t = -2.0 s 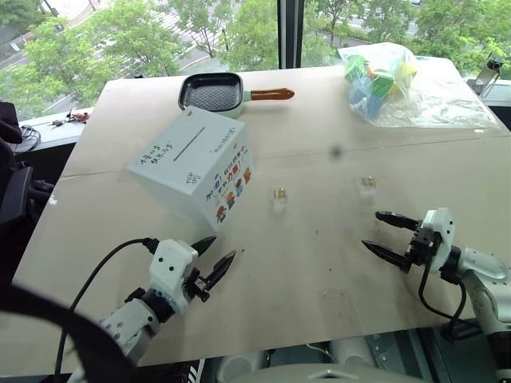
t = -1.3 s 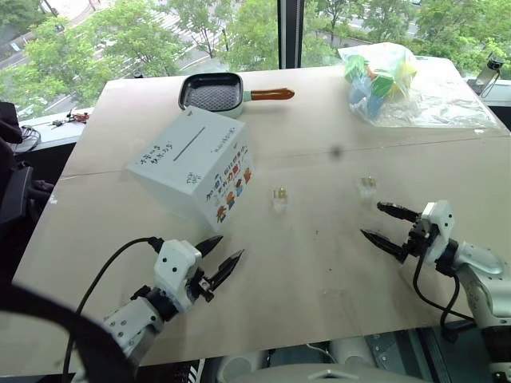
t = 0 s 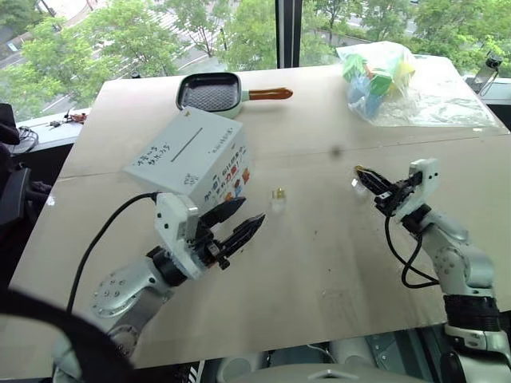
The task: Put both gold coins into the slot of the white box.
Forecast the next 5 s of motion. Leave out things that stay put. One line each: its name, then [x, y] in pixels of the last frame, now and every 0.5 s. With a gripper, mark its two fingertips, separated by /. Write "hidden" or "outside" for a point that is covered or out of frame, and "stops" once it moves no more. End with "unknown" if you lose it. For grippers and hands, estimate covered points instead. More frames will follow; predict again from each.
gold coin: [359, 171] [298, 176] [288, 191] [287, 191] [284, 191] [282, 191] [280, 191] [252, 180] [200, 158] [162, 143] [172, 146]
left gripper: [245, 198]/[265, 214] [266, 168]/[276, 173] [279, 172]/[286, 179] [281, 175]/[285, 179] [279, 175]/[281, 177] [277, 175]/[279, 177] [276, 175]/[278, 178] [250, 164]/[253, 167] [200, 143]/[202, 145] [164, 129]/[166, 132] [174, 132]/[176, 134]
right gripper: [359, 168]/[357, 172] [301, 172]/[299, 176] [288, 186]/[286, 191] [287, 186]/[284, 192] [284, 186]/[281, 191] [282, 183]/[280, 191] [280, 180]/[280, 192] [276, 170]/[279, 190] [276, 151]/[273, 179] [276, 136]/[267, 172] [277, 138]/[267, 173]

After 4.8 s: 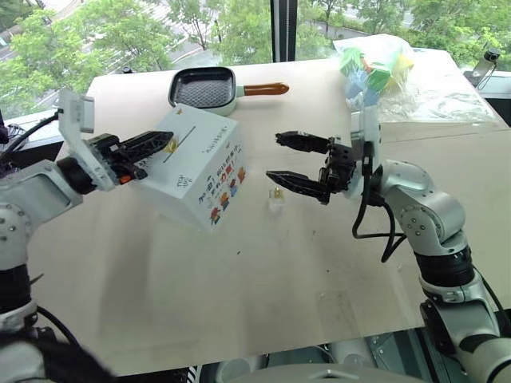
gold coin: [277, 191] [277, 191] [276, 191] [275, 191] [272, 190] [270, 191] [271, 192] [266, 177] [261, 161] [255, 131] [251, 115]
left gripper: [172, 132]/[173, 134] [177, 132]/[179, 134] [172, 132]/[189, 134] [178, 164]/[199, 178] [184, 204]/[204, 225] [180, 216]/[200, 237] [182, 215]/[204, 235] [188, 191]/[206, 204] [194, 167]/[208, 174] [214, 139]/[223, 142] [229, 117]/[234, 119]
right gripper: [275, 138]/[266, 173] [279, 137]/[268, 172] [279, 139]/[268, 174] [279, 160]/[263, 187] [271, 181]/[263, 192] [264, 188]/[263, 191] [271, 187]/[259, 200] [266, 172]/[258, 181] [261, 157]/[257, 162] [253, 126]/[250, 129] [249, 110]/[246, 113]

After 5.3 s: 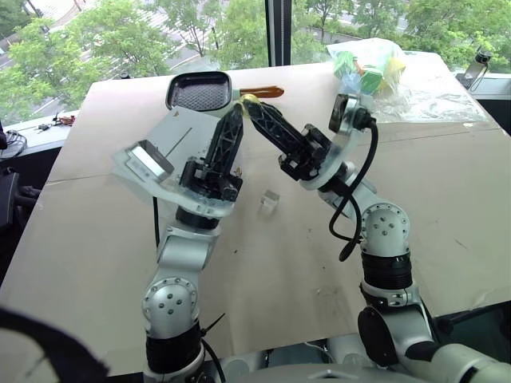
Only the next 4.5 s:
gold coin: [248, 106] [244, 107] [237, 105] [218, 94] [187, 104] [162, 122] [164, 140] [168, 143] hidden hidden
left gripper: [237, 104]/[241, 105] [234, 104]/[237, 105] [226, 101]/[229, 103] [206, 87]/[209, 89] [180, 95]/[183, 98] [159, 114]/[160, 117] [162, 132]/[164, 135] [166, 136]/[168, 138] [186, 177]/[200, 188] [207, 218]/[232, 239]
right gripper: [247, 101]/[244, 103] [242, 102]/[238, 104] [240, 104]/[236, 107] [252, 112]/[248, 117] [277, 126]/[273, 143] [266, 137]/[262, 157] [257, 135]/[253, 156] [255, 135]/[250, 156] [294, 171]/[289, 189] [333, 207]/[329, 223]

